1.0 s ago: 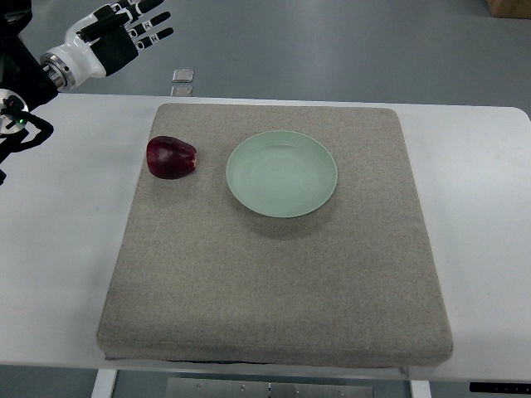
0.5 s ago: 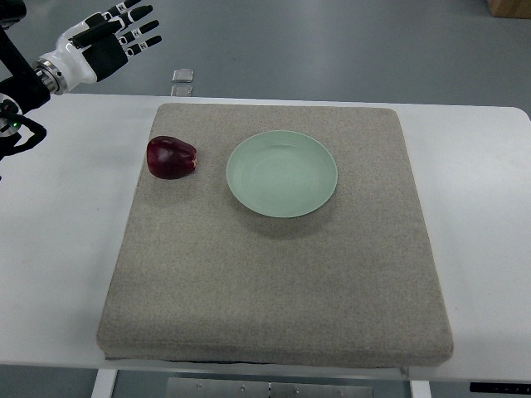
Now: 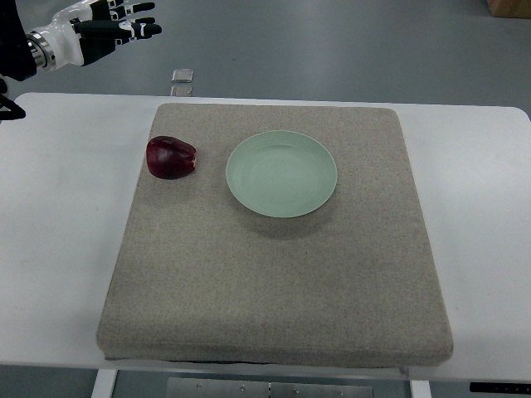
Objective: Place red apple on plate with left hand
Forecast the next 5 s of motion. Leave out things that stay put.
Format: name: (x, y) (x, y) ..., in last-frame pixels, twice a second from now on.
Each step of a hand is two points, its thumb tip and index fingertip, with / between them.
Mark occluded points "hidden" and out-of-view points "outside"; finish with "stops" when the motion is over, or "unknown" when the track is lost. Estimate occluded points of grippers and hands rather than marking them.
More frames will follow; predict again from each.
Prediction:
dark red apple: (171, 158) (171, 158) (171, 158) (170, 157) (167, 148) (165, 95) (198, 34) (275, 80) (275, 127) (281, 151) (286, 163)
black and white robot hand: (161, 29)/(154, 5) (162, 109)/(173, 53) (162, 171)/(192, 116) (165, 186)/(195, 137) (168, 172)/(190, 138) (167, 121)/(190, 83) (201, 64)/(227, 17) (273, 109)/(303, 68) (273, 154)/(299, 117) (276, 176)/(306, 134) (280, 163)/(306, 109)

